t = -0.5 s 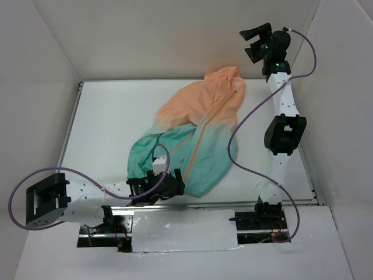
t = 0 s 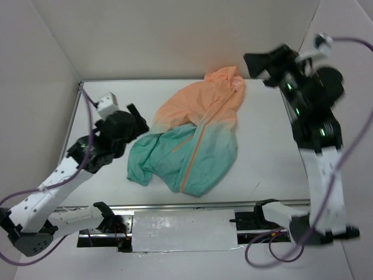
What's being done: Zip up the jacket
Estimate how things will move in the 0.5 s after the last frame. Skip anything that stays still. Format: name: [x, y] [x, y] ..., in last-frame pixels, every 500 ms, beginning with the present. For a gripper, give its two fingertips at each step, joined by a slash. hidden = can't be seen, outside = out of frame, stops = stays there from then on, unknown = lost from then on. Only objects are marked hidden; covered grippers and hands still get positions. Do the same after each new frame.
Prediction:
robot's left gripper: [124, 131]/[144, 121] [60, 144]/[83, 129]
robot's right gripper: [247, 55]/[264, 62] [274, 143]/[294, 146]

